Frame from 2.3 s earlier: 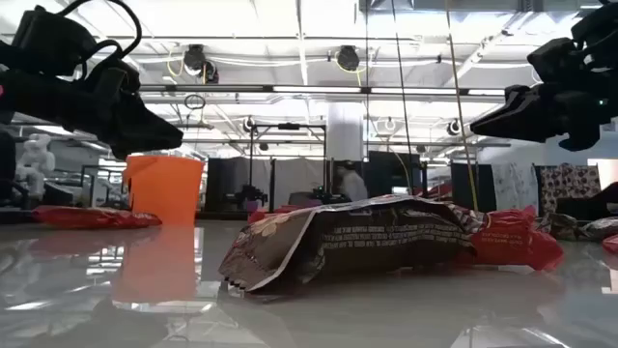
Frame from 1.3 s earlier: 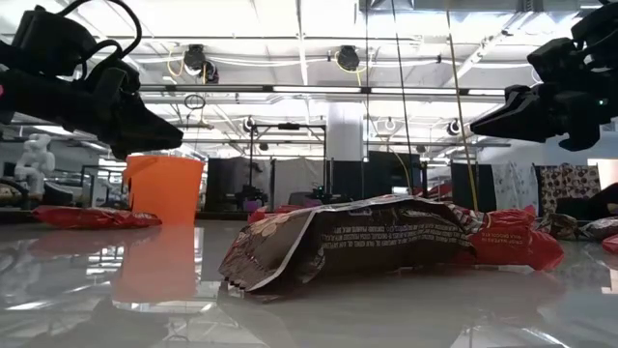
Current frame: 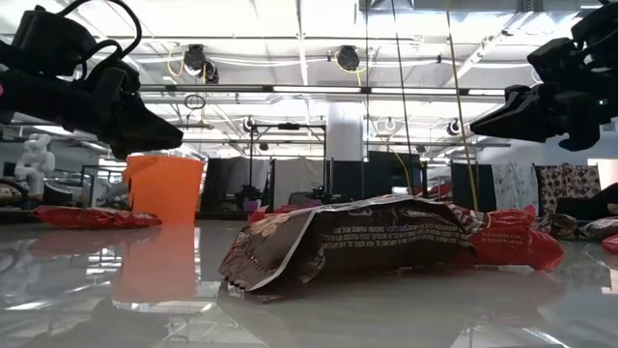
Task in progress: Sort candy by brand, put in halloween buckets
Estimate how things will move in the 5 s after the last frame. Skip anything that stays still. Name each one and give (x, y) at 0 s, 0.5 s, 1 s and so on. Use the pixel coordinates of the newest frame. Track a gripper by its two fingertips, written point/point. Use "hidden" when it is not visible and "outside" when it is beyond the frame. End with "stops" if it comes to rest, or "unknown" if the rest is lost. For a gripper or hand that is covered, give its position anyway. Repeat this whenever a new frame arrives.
robot's left gripper: (181, 145)/(182, 136) (181, 145)/(182, 136) (181, 145)/(182, 136) (181, 145)/(181, 136) (181, 145)/(182, 136) (181, 145)/(182, 136) (166, 167)/(165, 152) (161, 162)/(160, 151) (148, 171)/(146, 161) stops
robot's right gripper: (472, 133)/(469, 131) (472, 133)/(469, 131) (472, 133)/(469, 131) (472, 133)/(469, 131) (472, 133)/(469, 131) (470, 108)/(467, 111) (462, 74)/(459, 84) (438, 78)/(435, 88) (346, 90)/(343, 96) (307, 171)/(305, 170) (302, 204)/(301, 203)

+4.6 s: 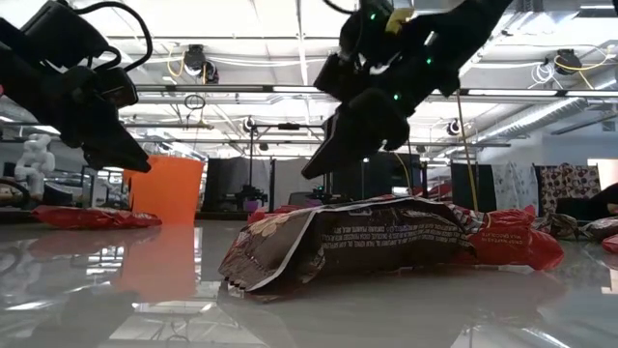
red candy packet: (295, 214) (295, 214) (289, 214) (285, 215) (285, 215) (285, 215) (276, 205) (256, 182) hidden hidden hidden
robot's right gripper: (305, 177)/(303, 176) (302, 210)/(301, 208) (298, 209)/(298, 209) (239, 101)/(239, 101) (277, 183)/(279, 183) (292, 202)/(295, 206) (292, 232)/(294, 232) (249, 183)/(249, 183) (176, 58)/(176, 58) outside outside

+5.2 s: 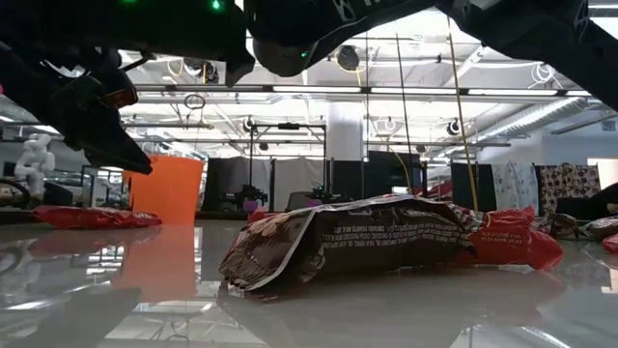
red candy packet: hidden hidden hidden hidden hidden hidden hidden hidden hidden (278, 177) (141, 102)
robot's left gripper: (150, 172)/(147, 164) (153, 170)/(152, 164) (161, 162)/(161, 157) (178, 133)/(177, 125) (179, 132)/(177, 126) (175, 141)/(173, 136) (175, 142)/(174, 137) (182, 127)/(181, 122) (184, 120)/(183, 115) (176, 132)/(175, 128) (166, 137)/(168, 135)
robot's right gripper: outside outside (293, 113)/(290, 122) (309, 133)/(311, 139) (311, 187)/(319, 188) (315, 197)/(325, 200) (321, 215)/(331, 213) (324, 222)/(334, 221) (331, 221)/(331, 221) (265, 176)/(265, 176) (110, 34)/(110, 34)

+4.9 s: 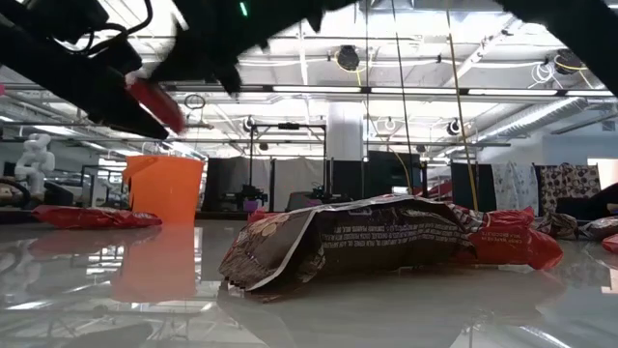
red candy packet: (155, 102) (85, 100) (15, 97) hidden hidden hidden hidden hidden hidden hidden hidden
robot's left gripper: (166, 137)/(168, 135) (166, 137)/(168, 135) (167, 136)/(169, 134) (167, 136)/(169, 134) (166, 137)/(168, 135) (166, 138)/(168, 135) (163, 142)/(164, 138) (172, 130)/(173, 125) stops
robot's right gripper: (142, 75)/(143, 75) outside outside outside (56, 28)/(75, 47) (330, 90)/(332, 99) (470, 164)/(473, 162) (491, 206)/(496, 203) (478, 206)/(479, 203) (500, 230)/(498, 221) (496, 230)/(494, 226)

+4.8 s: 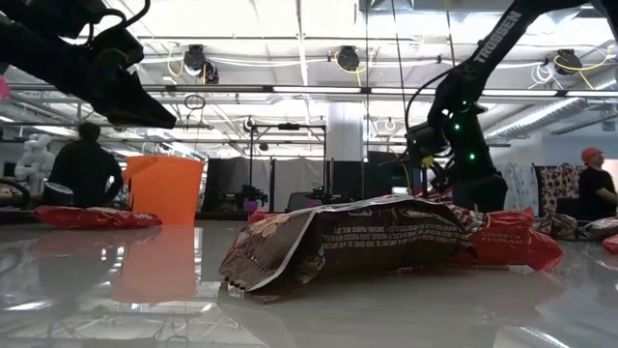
robot's right gripper: (499, 233)/(495, 224) (493, 225)/(492, 224) (433, 197)/(434, 197) (267, 95)/(267, 96) outside outside outside outside outside outside outside

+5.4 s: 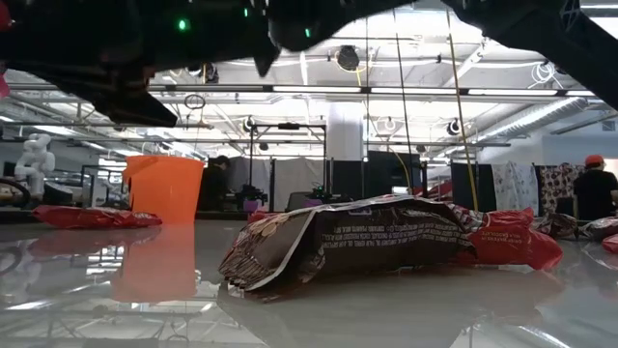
robot's left gripper: (176, 124)/(176, 120) (175, 125)/(176, 121) (174, 128)/(175, 123) (175, 126)/(178, 118) (175, 61)/(181, 53) (189, 77)/(197, 71) (187, 101)/(200, 94) (184, 141)/(196, 138) (175, 159)/(187, 155) (180, 143)/(193, 139) (153, 155)/(166, 155)
robot's right gripper: outside/(3, 51) (52, 59)/(59, 69) (300, 87)/(291, 92) (339, 99)/(334, 107) (331, 103)/(332, 111) (339, 107)/(340, 115) (336, 118)/(335, 124) (338, 130)/(340, 137) (333, 132)/(335, 139) (335, 128)/(337, 136) (327, 105)/(327, 116)

